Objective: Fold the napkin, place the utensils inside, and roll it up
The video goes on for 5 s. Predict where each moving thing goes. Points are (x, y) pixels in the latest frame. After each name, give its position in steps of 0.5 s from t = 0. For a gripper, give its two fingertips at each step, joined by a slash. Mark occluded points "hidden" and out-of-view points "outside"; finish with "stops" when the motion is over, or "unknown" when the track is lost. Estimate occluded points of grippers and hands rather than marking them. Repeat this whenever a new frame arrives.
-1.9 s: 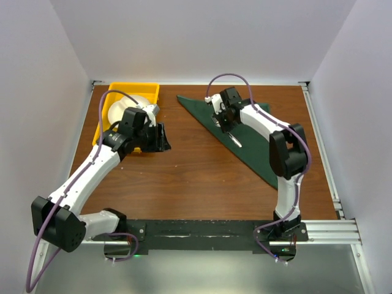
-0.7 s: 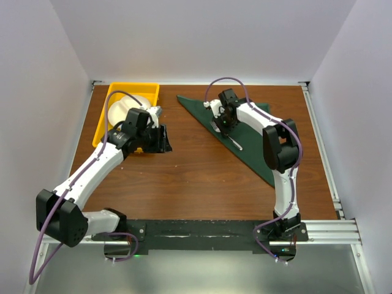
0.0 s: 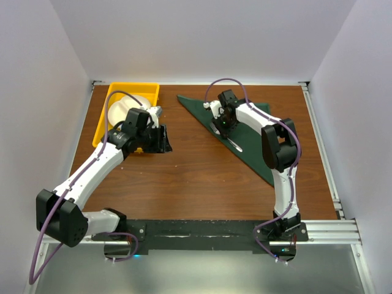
dark green cloth napkin: (244, 130) (244, 130) (244, 130) (244, 130) (244, 130) (245, 131) (246, 132) (248, 132) (249, 134) (250, 135) (251, 136)
robot's left gripper: (162, 149)/(171, 150) (162, 148)/(172, 148) (169, 116)/(180, 113) (176, 107)/(186, 103) (178, 105)/(185, 102) (179, 98)/(180, 98) (185, 102)/(185, 102) (207, 96)/(207, 96) (231, 120)/(231, 120) (233, 129)/(233, 129) (238, 134)/(238, 134)
robot's right gripper: (223, 138)/(225, 136) (221, 135)/(227, 131) (224, 136)/(231, 136) (231, 146)/(240, 146) (240, 144)/(250, 144) (242, 147)/(251, 147) (245, 148)/(255, 148) (247, 154)/(257, 154) (254, 158)/(265, 159) (254, 160)/(265, 162) (254, 163)/(265, 166)

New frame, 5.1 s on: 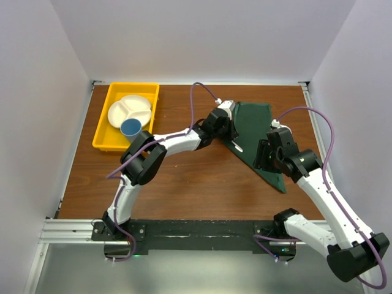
dark green cloth napkin: (251, 136) (251, 137) (251, 137) (251, 137) (251, 137) (251, 137) (251, 137) (251, 137) (251, 136) (250, 135) (245, 128)
robot's left gripper: (238, 135)/(238, 135) (241, 136)/(243, 137) (220, 118)/(230, 117) (211, 125)/(214, 125) (201, 131)/(206, 131) (185, 135)/(190, 138) (185, 143)/(190, 145) (186, 143)/(190, 145) (186, 143)/(190, 144) (186, 143)/(190, 144) (179, 144)/(183, 145)
robot's right gripper: (254, 164)/(265, 166) (254, 164)/(265, 166) (246, 134)/(256, 139) (236, 146)/(238, 146) (238, 150)/(245, 152) (262, 165)/(271, 173) (279, 184)/(287, 194) (275, 182)/(288, 197) (277, 183)/(282, 190) (274, 173)/(274, 174) (248, 134)/(248, 134)

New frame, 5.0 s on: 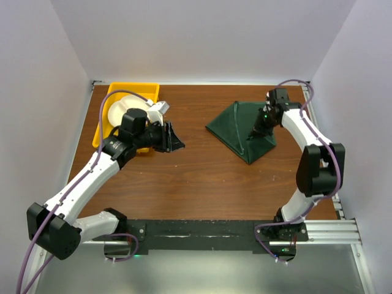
robot's left gripper: (179, 144)/(184, 145) (175, 141)/(181, 141) (174, 141)/(180, 142) (174, 141)/(180, 142) (177, 140)/(182, 140) (203, 128)/(204, 128) (225, 120)/(225, 120) (221, 121)/(221, 121) (217, 123)/(217, 123) (217, 122)/(217, 122) (212, 114)/(214, 114)
robot's right gripper: (251, 136)/(251, 136) (229, 128)/(230, 128) (224, 126)/(224, 127) (218, 125)/(221, 126) (213, 114)/(223, 116) (232, 131)/(238, 133) (229, 138)/(231, 139) (226, 143)/(228, 144) (252, 128)/(255, 130) (259, 131)/(261, 132) (251, 120)/(256, 121)

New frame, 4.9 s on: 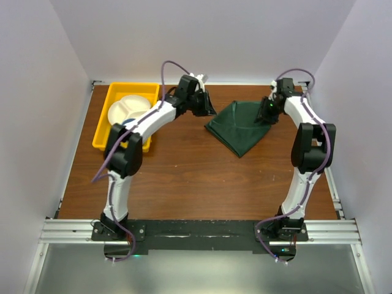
dark green cloth napkin: (241, 126) (240, 126) (238, 128) (230, 137) (230, 138) (231, 138) (231, 138) (232, 138) (232, 138) (231, 138) (230, 141)
robot's left gripper: (214, 114)/(216, 114) (191, 137)/(193, 137) (189, 139)/(191, 139) (190, 138)/(192, 138) (181, 138)/(183, 137) (179, 141)/(181, 141) (177, 144)/(179, 144) (175, 147)/(177, 147) (175, 148)/(177, 147) (178, 152)/(179, 152) (189, 155)/(191, 154)
robot's right gripper: (255, 122)/(260, 124) (230, 123)/(233, 123) (229, 131)/(231, 131) (219, 141)/(222, 141) (219, 135)/(238, 124) (219, 161)/(227, 145) (217, 163)/(223, 151) (217, 158)/(222, 149) (219, 157)/(221, 152) (218, 157)/(218, 157) (215, 156)/(215, 156)

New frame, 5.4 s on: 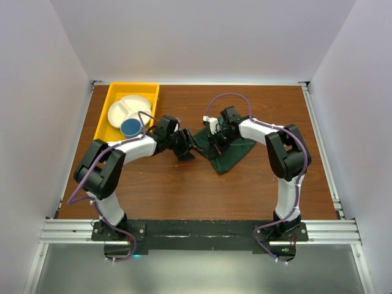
dark green cloth napkin: (228, 142) (228, 142) (229, 142) (229, 142) (229, 143) (227, 146) (226, 148) (225, 148) (225, 147) (228, 151) (230, 152)
robot's left gripper: (195, 157)/(202, 150) (196, 156)/(204, 146) (201, 153)/(206, 145) (203, 151)/(204, 150) (204, 152)/(204, 152) (202, 155)/(202, 155) (200, 156)/(200, 156) (199, 157)/(199, 157) (197, 155)/(198, 153) (194, 144)/(199, 141) (189, 157)/(202, 149)
robot's right gripper: (209, 158)/(209, 158) (210, 158)/(210, 158) (210, 158)/(210, 158) (210, 158)/(210, 158) (208, 160)/(213, 157) (206, 169)/(216, 158) (205, 168)/(214, 157) (202, 162)/(206, 158) (203, 156)/(203, 156) (207, 160)/(207, 160) (210, 163)/(210, 163)

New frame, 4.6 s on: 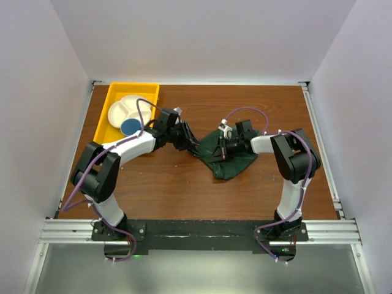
dark green cloth napkin: (229, 152) (230, 153) (230, 153) (230, 153) (231, 153) (229, 156) (228, 158) (228, 159) (228, 160) (226, 167) (227, 174)
robot's left gripper: (195, 146)/(199, 144) (189, 161)/(202, 152) (194, 155)/(204, 148) (190, 151)/(201, 148) (197, 148)/(198, 148) (198, 151)/(198, 151) (196, 155)/(196, 155) (196, 155)/(196, 155) (196, 156)/(196, 156) (188, 150)/(195, 147) (190, 152)/(194, 151)
robot's right gripper: (209, 162)/(209, 162) (210, 163)/(210, 163) (211, 162)/(211, 162) (211, 162)/(211, 162) (212, 161)/(212, 161) (209, 163)/(214, 160) (205, 165)/(214, 158) (201, 173)/(210, 164) (206, 169)/(207, 167) (203, 170)/(204, 170) (200, 181)/(200, 181)

